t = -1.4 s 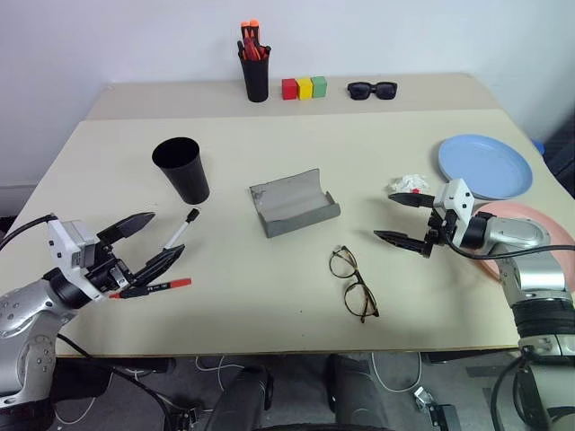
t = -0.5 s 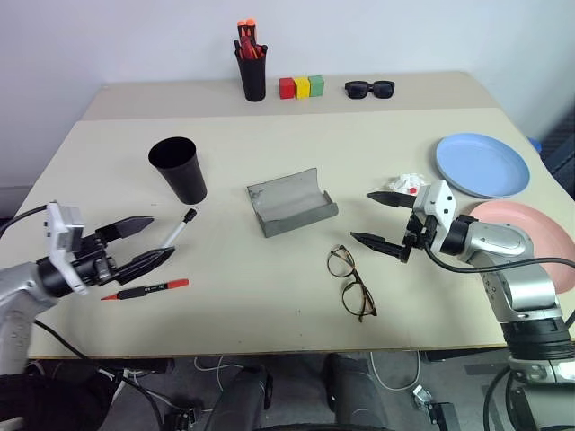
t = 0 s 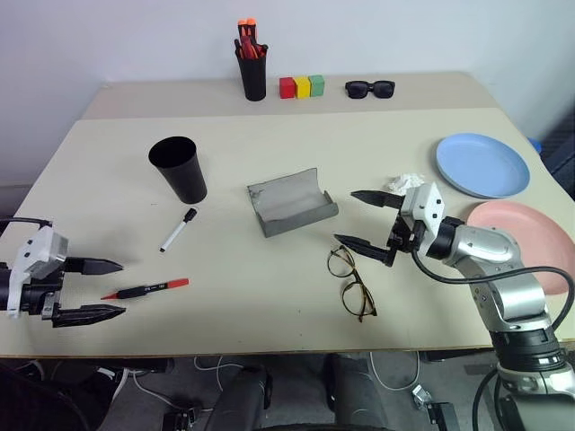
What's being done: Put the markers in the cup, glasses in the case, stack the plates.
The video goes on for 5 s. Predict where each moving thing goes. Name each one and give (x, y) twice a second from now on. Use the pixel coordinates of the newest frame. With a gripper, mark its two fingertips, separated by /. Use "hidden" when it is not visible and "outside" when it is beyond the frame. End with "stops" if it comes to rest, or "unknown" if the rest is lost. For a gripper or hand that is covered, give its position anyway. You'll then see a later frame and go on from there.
red and black marker: (146, 290) (155, 287) (163, 284) (176, 176) (145, 102) (162, 115) (171, 154) (172, 162) (172, 162) (172, 162) hidden
white marker with black cap: (177, 231) (177, 231) (177, 231) (177, 231) (177, 231) (177, 231) (177, 231) (177, 231) (177, 231) (184, 219) (200, 190)
left gripper: (124, 268)/(127, 310) (140, 274)/(143, 300) (155, 280)/(159, 291) (174, 187)/(177, 191) (147, 110)/(152, 115) (153, 112)/(168, 117) (154, 107)/(189, 120) (168, 145)/(205, 160) (171, 192)/(205, 200) (183, 196)/(210, 201) (208, 161)/(224, 165)
right gripper: (350, 193)/(333, 235) (352, 193)/(334, 234) (354, 192)/(336, 233) (354, 189)/(334, 229) (343, 184)/(327, 224) (344, 180)/(325, 221) (344, 179)/(324, 219) (342, 180)/(323, 219) (340, 182)/(321, 221) stops

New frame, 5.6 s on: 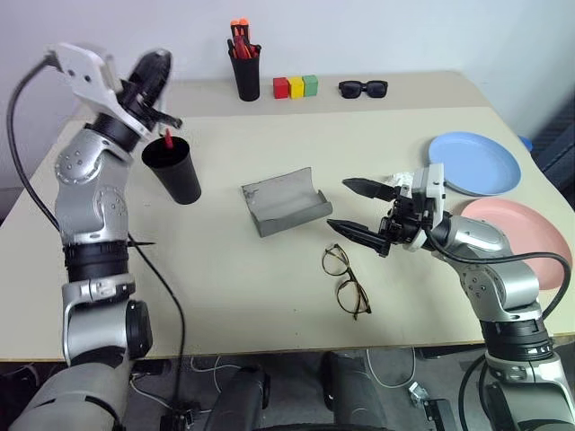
white marker with black cap: (164, 93) (155, 125) hidden hidden hidden (166, 172) stops
gray glasses case: (287, 203) (287, 203) (287, 203) (287, 205) (286, 208) (286, 211) (270, 215) (267, 221) stops
left gripper: (162, 50)/(170, 54) (149, 92)/(159, 92) (138, 85)/(184, 95) (187, 116)/(221, 126) (242, 171)/(261, 179) (296, 226)/(301, 232) (277, 218)/(280, 238) (270, 210)/(271, 247) (232, 209)/(238, 248) (222, 211)/(229, 254) (221, 215)/(229, 258)
right gripper: (341, 181)/(326, 221) (343, 181)/(326, 221) (344, 181)/(327, 220) (353, 181)/(335, 219) (364, 182)/(344, 219) (376, 182)/(354, 219) (372, 185)/(351, 223) (367, 189)/(348, 228) (372, 224)/(345, 254) (367, 252)/(341, 276) (358, 267)/(342, 282)

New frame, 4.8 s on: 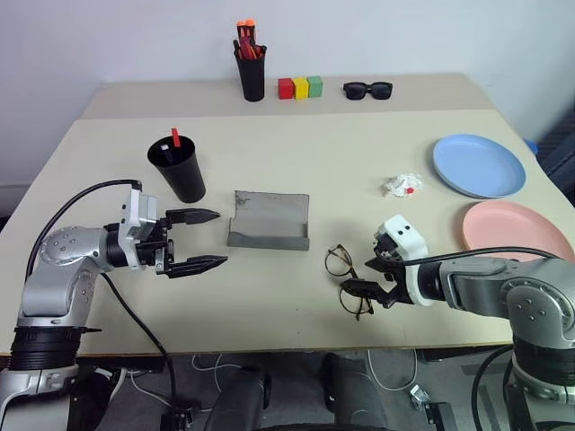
black cup: (175, 171) (175, 171) (175, 171) (175, 171) (175, 171) (175, 171) (175, 171) (175, 171) (175, 171) (170, 173) (163, 176)
gray glasses case: (267, 221) (267, 221) (267, 221) (267, 221) (265, 223) (265, 223) (268, 222) (269, 222) (269, 222) (266, 232) (262, 244)
tortoiseshell eyeglasses: (348, 282) (349, 283) (373, 250) (301, 196) (272, 203) (270, 224) (267, 228) (266, 228) (266, 228) (264, 234) (262, 242)
left gripper: (220, 215)/(228, 258) (223, 215)/(230, 260) (223, 216)/(232, 259) (208, 215)/(219, 255) (198, 216)/(212, 256) (197, 214)/(212, 254) (201, 209)/(216, 250) (213, 173)/(230, 195) (252, 170)/(260, 176) (259, 189)/(264, 192) (255, 210)/(261, 214)
right gripper: (364, 263)/(340, 284) (350, 273)/(345, 279) (375, 241)/(369, 245) (303, 189)/(299, 194) (274, 199)/(270, 204) (273, 222)/(268, 227) (276, 205)/(264, 230) (317, 181)/(298, 211) (323, 180)/(304, 213) (321, 179)/(300, 213) (319, 177)/(296, 212)

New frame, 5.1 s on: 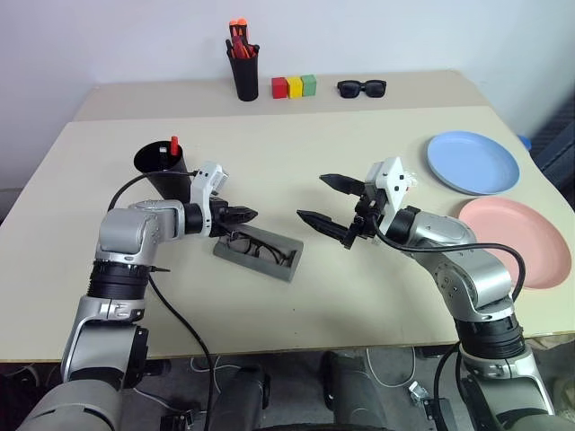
gray glasses case: (259, 251) (255, 259) (252, 262) stops
pink plate: (517, 243) (517, 243) (517, 243) (517, 243) (517, 243) (516, 242) (526, 226) (517, 148) (485, 148) (469, 152) (466, 152)
blue plate: (473, 163) (473, 163) (473, 163) (473, 163) (473, 163) (473, 163) (470, 159) (468, 156) (465, 153) (458, 150) (456, 150)
crumpled white tissue: (398, 183) (398, 183) (398, 183) (398, 183) (398, 183) (398, 183) (398, 183) (398, 183) (398, 183) (398, 183) (418, 173)
left gripper: (252, 210)/(258, 214) (244, 214)/(250, 217) (238, 228)/(245, 233) (235, 199)/(249, 210) (240, 192)/(252, 218) (248, 188)/(258, 224) (250, 183)/(261, 217) (248, 160)/(266, 193) (245, 159)/(266, 193) (245, 158)/(268, 190) (247, 157)/(270, 190)
right gripper: (319, 177)/(296, 212) (317, 177)/(295, 211) (318, 176)/(295, 211) (321, 172)/(298, 206) (419, 193)/(386, 218) (469, 222)/(447, 240) (488, 215)/(478, 231) (478, 152)/(472, 163) (441, 148)/(434, 160) (429, 132)/(400, 148) (434, 133)/(406, 149)

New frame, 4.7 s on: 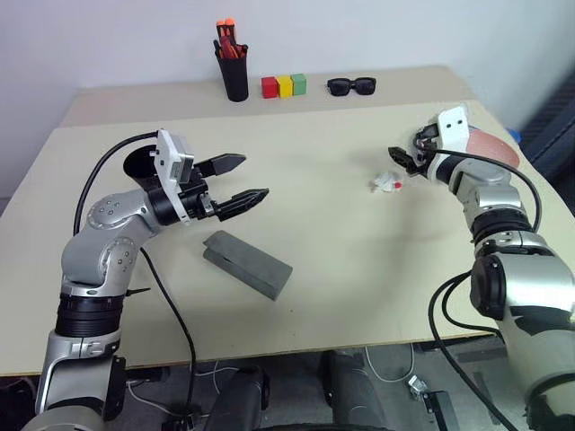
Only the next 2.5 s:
crumpled white tissue: (398, 183) (431, 167) (464, 150) stops
left gripper: (247, 157)/(270, 190) (247, 157)/(270, 190) (248, 156)/(271, 189) (246, 159)/(269, 191) (233, 176)/(255, 208) (223, 196)/(243, 230)
right gripper: (422, 131)/(388, 148) (442, 135)/(418, 149) (461, 139)/(449, 150) (467, 122)/(433, 139) (403, 133)/(376, 161) (357, 180)/(345, 225)

